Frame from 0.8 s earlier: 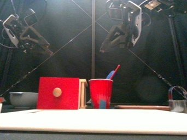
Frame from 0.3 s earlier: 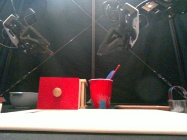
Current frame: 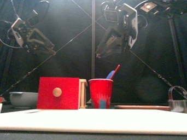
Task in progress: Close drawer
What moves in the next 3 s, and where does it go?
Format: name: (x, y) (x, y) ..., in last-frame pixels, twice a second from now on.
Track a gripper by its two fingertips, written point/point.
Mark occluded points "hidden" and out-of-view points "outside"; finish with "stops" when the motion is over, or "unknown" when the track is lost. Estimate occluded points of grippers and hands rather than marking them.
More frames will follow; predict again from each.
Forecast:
red drawer with wooden knob: (59, 93) (59, 93) (59, 93) (59, 93) (62, 94) (64, 94) (65, 94)
robot's left gripper: (53, 52)/(49, 44) (59, 61)/(65, 58) (67, 83)/(72, 84) (71, 86)/(75, 88) (72, 86)/(75, 88) (72, 86)/(76, 87) (73, 85)/(77, 86)
robot's right gripper: (101, 47)/(102, 54) (84, 52)/(87, 59) (76, 65)/(80, 71) (59, 73)/(65, 78) (59, 84)/(66, 85) (65, 81)/(72, 80) (67, 82)/(73, 81)

